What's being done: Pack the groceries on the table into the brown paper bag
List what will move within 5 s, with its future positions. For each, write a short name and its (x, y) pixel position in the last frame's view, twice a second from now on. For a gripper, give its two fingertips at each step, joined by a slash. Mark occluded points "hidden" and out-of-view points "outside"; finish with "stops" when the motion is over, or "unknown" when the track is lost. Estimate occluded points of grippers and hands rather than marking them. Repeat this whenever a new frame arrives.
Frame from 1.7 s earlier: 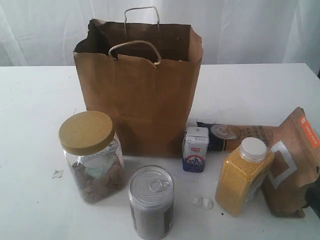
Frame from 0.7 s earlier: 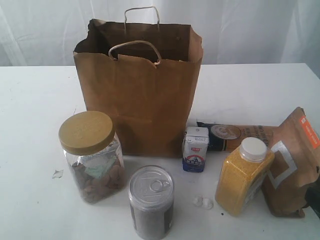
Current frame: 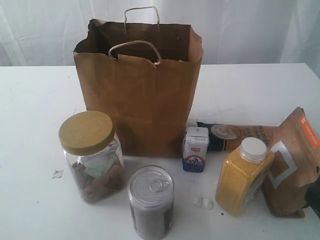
clear jar with gold lid: (93, 157) (93, 157) (93, 157) (93, 157) (93, 157) (93, 157) (93, 157) (95, 157) (96, 157) (77, 134) (32, 78)
robot's left gripper: outside outside outside (3, 43)/(38, 54) (40, 57)/(76, 81) (56, 72)/(99, 97) (79, 81)/(118, 107) (87, 89)/(124, 115) (91, 94)/(127, 119) (76, 84)/(110, 118) outside/(35, 31)

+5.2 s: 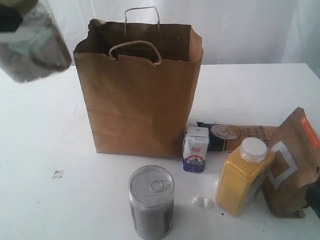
clear jar with gold lid: (27, 30) (61, 6) (87, 0) (108, 11) (128, 22) (137, 35) (133, 45) (130, 51) hidden hidden hidden
brown paper bag with handles: (138, 90) (138, 90) (138, 90) (138, 88) (137, 87) (134, 88) (130, 94) (127, 97) (120, 102) (114, 105) (114, 105)

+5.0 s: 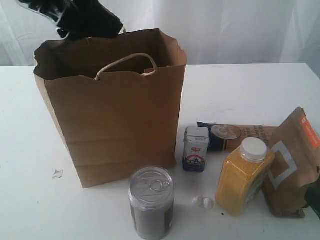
robot's left gripper: outside outside outside (10, 125)/(12, 126) outside outside outside stops
robot's right gripper: (311, 194)/(311, 194) (311, 194)/(311, 194) (311, 194)/(311, 194) (311, 194)/(311, 194) (311, 194)/(311, 194) (311, 194)/(311, 194) (311, 194)/(311, 194) (311, 194)/(311, 194) outside outside outside

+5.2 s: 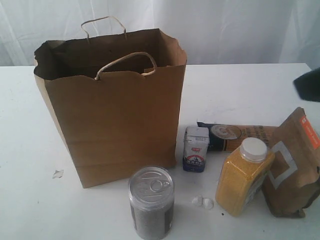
yellow grain bottle with white cap: (244, 177) (244, 177) (244, 177) (244, 177) (244, 177) (244, 177) (244, 174) (251, 170) (256, 106) (257, 22) (196, 20)
robot's right gripper: (303, 89)/outside (248, 109)/(300, 102) (248, 125)/(302, 134) (228, 134)/(279, 155) (226, 143)/(275, 165) (222, 155)/(268, 174) (231, 157)/(263, 162) (232, 160)/(263, 153) (247, 111)/(282, 102) outside outside

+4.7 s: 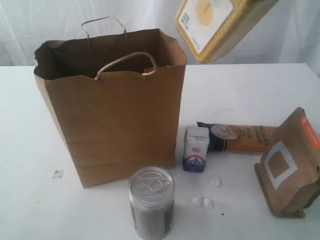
yellow grain bottle with white cap: (226, 15) (176, 23) (142, 41) (141, 59) hidden hidden hidden hidden hidden hidden hidden
robot's right gripper: outside outside (125, 25)/(152, 10) (125, 49)/(148, 32) (121, 42)/(147, 23) (119, 42)/(146, 23) (166, 6)/outside (266, 59)/(307, 40) (214, 146)/(246, 111) (159, 194)/(190, 149) (144, 202)/(179, 155)

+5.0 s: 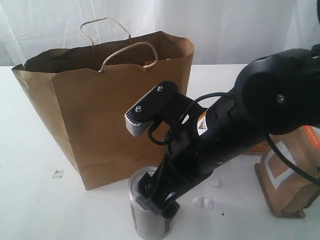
can with silver pull-tab lid: (151, 203) (151, 203) (153, 202) (154, 190) (116, 121) (79, 52) (63, 18) (79, 38) (92, 52) (101, 56) (106, 58)
robot's right gripper: (144, 202)/(179, 155) (135, 217)/(169, 170) (138, 213)/(163, 180) (139, 203)/(165, 166) (47, 138)/(88, 82) (5, 40)/outside (41, 18)/outside (69, 54)/(96, 17) (79, 74)/(108, 43) (89, 73)/(118, 44) (84, 70)/(117, 39)

